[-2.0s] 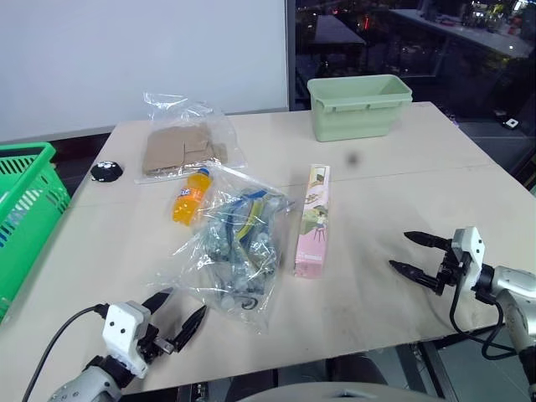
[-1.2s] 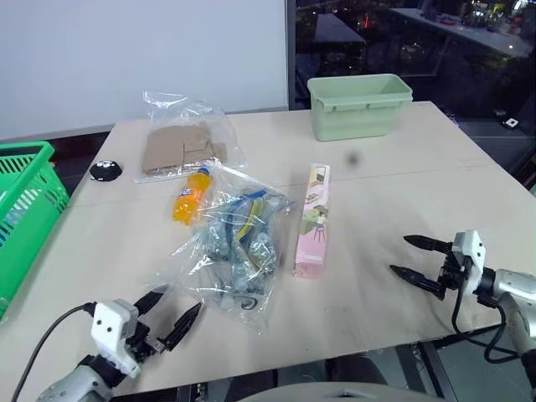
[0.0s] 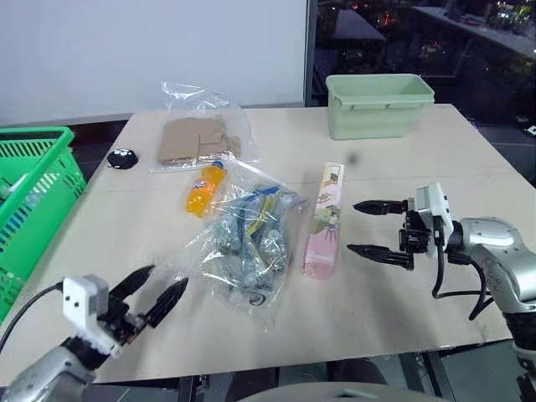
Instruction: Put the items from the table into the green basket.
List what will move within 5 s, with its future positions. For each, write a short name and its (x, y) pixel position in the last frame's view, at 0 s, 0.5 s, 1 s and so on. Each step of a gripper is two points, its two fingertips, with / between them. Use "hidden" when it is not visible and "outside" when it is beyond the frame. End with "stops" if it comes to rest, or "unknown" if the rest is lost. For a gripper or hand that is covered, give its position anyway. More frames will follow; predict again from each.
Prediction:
clear plastic bag with blue and yellow items: (247, 244) (240, 245) (241, 245) (249, 242) (252, 236) (255, 229) (270, 183) (322, 105) (429, 116) (458, 147) (475, 177)
long pink box: (324, 221) (319, 220) (320, 221) (329, 222) (333, 223) (337, 224) (336, 223) (329, 222) (304, 221) (301, 221) (298, 221)
orange soda bottle: (205, 188) (198, 191) (199, 191) (213, 186) (218, 184) (223, 181) (219, 183) (212, 186) (182, 202) (176, 204) (172, 205)
left gripper: (155, 265)/(188, 277) (164, 269)/(204, 276) (132, 276)/(166, 293) (66, 287)/(112, 316) (83, 267)/(129, 296) (100, 247)/(146, 277) (120, 223)/(161, 254) (183, 170)/(212, 201) (265, 152)/(282, 180) (272, 170)/(292, 196) (270, 190)/(295, 212)
right gripper: (353, 206)/(347, 246) (357, 208)/(349, 248) (322, 194)/(311, 231) (274, 184)/(261, 210) (272, 176)/(265, 192) (269, 169)/(270, 174) (276, 130)/(277, 134) (349, 46)/(352, 52) (465, 57)/(466, 64) (465, 109)/(456, 122) (441, 158)/(421, 179)

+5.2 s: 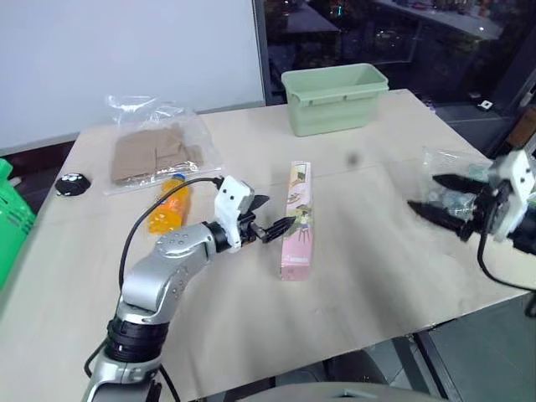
clear plastic bag with blue and yellow items: (482, 188) (477, 191) (469, 191) (471, 191) (475, 192) (479, 194) (496, 204) (512, 217) (511, 215) (504, 207) (500, 205)
long pink box: (297, 221) (299, 221) (298, 223) (252, 186) (196, 139) (140, 92) hidden hidden hidden hidden hidden
orange soda bottle: (170, 205) (170, 207) (163, 215) (160, 216) (161, 214) (162, 212) (191, 198) (215, 188) (213, 188) (203, 193) (201, 194)
left gripper: (270, 198)/(296, 218) (275, 214)/(305, 226) (283, 220)/(312, 228) (237, 188)/(264, 196) (180, 149)/(206, 155) (122, 109)/(148, 115) outside outside outside (172, 197)/(204, 200) (177, 201)/(206, 204)
right gripper: (432, 178)/(407, 202) (437, 228)/(420, 258) (441, 238)/(426, 278) (430, 212)/(419, 259) (412, 176)/(401, 225) (394, 140)/(384, 191) (353, 132)/(344, 178) (316, 132)/(309, 176) (324, 145)/(315, 184) (347, 166)/(336, 202) (359, 179)/(346, 213)

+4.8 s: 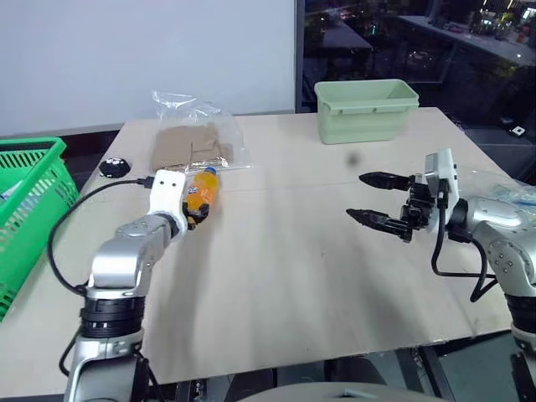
clear plastic bag with blue and yellow items: (501, 205) (500, 204) (499, 203) (496, 201) (494, 199) (492, 197) (491, 199) (494, 198) (496, 198) stops
orange soda bottle: (201, 195) (200, 193) (193, 192) (183, 196) (178, 199) (170, 202) (167, 201) (164, 198) (165, 190) (165, 183) (169, 184)
left gripper: (176, 202)/(208, 206) (178, 199)/(204, 202) (176, 194)/(201, 196) (167, 196)/(191, 197) (162, 198)/(187, 199) (147, 210)/(176, 213) (145, 208)/(173, 209) (139, 215)/(169, 216) (140, 205)/(169, 207) (139, 199)/(166, 200) (127, 184)/(158, 184)

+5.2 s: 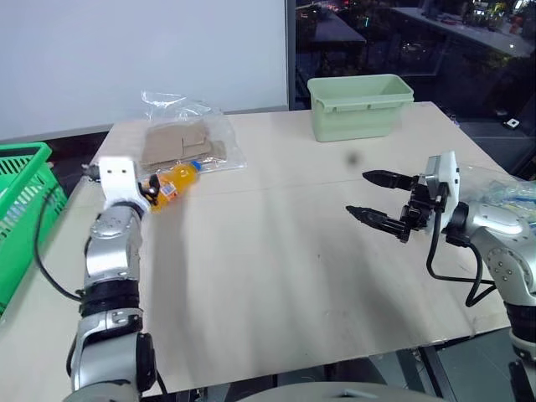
clear plastic bag with blue and yellow items: (498, 200) (498, 199) (498, 199) (496, 199) (494, 197) (495, 198) (498, 202) (506, 211) stops
left gripper: (121, 177)/(154, 176) (119, 156)/(152, 164) (138, 169)/(168, 183) (151, 184)/(177, 202) (152, 192)/(174, 208) (152, 193)/(172, 208) outside outside outside outside (71, 183)/(118, 183)
right gripper: (362, 174)/(346, 207) (360, 173)/(344, 206) (359, 173)/(343, 206) (360, 173)/(343, 206) (361, 173)/(344, 205) (355, 168)/(342, 203) (341, 158)/(337, 197) (327, 150)/(332, 194) (328, 143)/(325, 186) (329, 142)/(321, 184) (331, 151)/(323, 189)

